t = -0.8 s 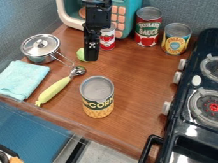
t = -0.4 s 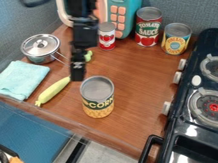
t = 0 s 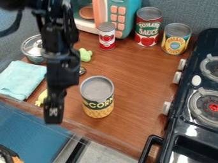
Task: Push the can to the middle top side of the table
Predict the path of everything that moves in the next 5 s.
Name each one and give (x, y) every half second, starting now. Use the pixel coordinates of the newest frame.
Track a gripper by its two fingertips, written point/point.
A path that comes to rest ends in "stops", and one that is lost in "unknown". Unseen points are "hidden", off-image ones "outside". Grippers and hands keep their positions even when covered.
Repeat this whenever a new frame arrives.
yellow and green corn can: (97, 97) (97, 97) (97, 97) (97, 97) (97, 97) (99, 96) (102, 94) (105, 91) (109, 85) (114, 79) (116, 77)
black robot gripper: (58, 108)/(53, 123) (44, 131)/(62, 152) (42, 129)/(64, 149) (48, 118)/(69, 134) (63, 110)/(84, 124) (72, 108)/(93, 121) (75, 109)/(96, 122) (79, 108)/(99, 120) (84, 98)/(105, 111) (89, 90)/(109, 104) (91, 89)/(112, 103)

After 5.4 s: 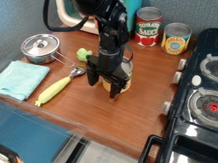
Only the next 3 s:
yellow and green corn can: (117, 75) (121, 66) (126, 58) (127, 53) (128, 48) (129, 45) (129, 45)
black robot gripper: (92, 85)/(112, 98) (97, 79)/(118, 89) (105, 71)/(125, 81) (108, 65)/(127, 73) (110, 59)/(130, 66) (110, 62)/(130, 69) (108, 69)/(129, 77)

